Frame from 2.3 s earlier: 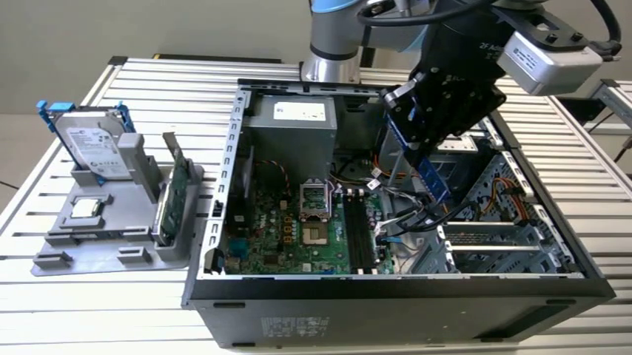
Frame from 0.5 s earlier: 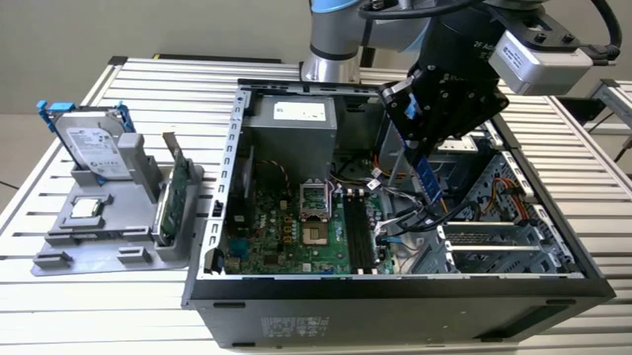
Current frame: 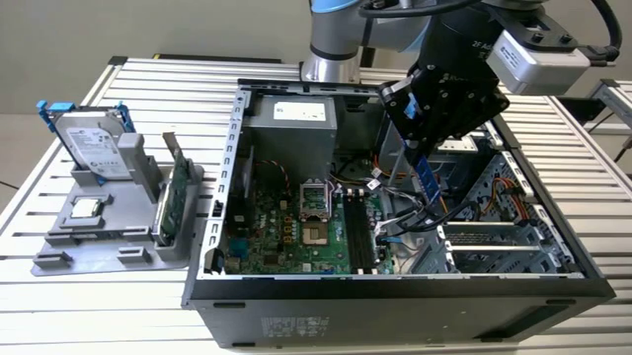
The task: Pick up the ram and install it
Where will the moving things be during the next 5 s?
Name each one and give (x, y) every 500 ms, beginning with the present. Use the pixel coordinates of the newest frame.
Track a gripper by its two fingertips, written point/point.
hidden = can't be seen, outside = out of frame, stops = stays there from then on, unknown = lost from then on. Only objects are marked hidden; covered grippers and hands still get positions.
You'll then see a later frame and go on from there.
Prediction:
blue RAM stick: (416, 159) (415, 159) (414, 160) (414, 162) (413, 163) (412, 164) (411, 165) (411, 167) stops
gripper: (414, 160)/(414, 160) (414, 160)/(414, 160) (414, 161)/(414, 161) (413, 163)/(413, 163) (412, 164)/(412, 164) (413, 165)/(413, 165) (413, 167)/(413, 167) (412, 169)/(412, 169) (413, 171)/(413, 171) stops

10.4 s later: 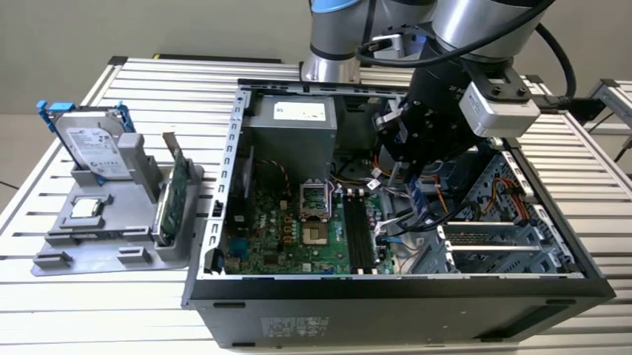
blue RAM stick: (405, 177) (404, 179) (404, 181) (403, 182) (403, 183) (402, 184) (402, 186) (401, 187) stops
gripper: (408, 178)/(408, 178) (407, 180)/(407, 180) (406, 181)/(406, 181) (406, 183)/(406, 183) (406, 184)/(406, 184) (405, 185)/(405, 185) (405, 187)/(405, 187) (405, 189)/(405, 189) stops

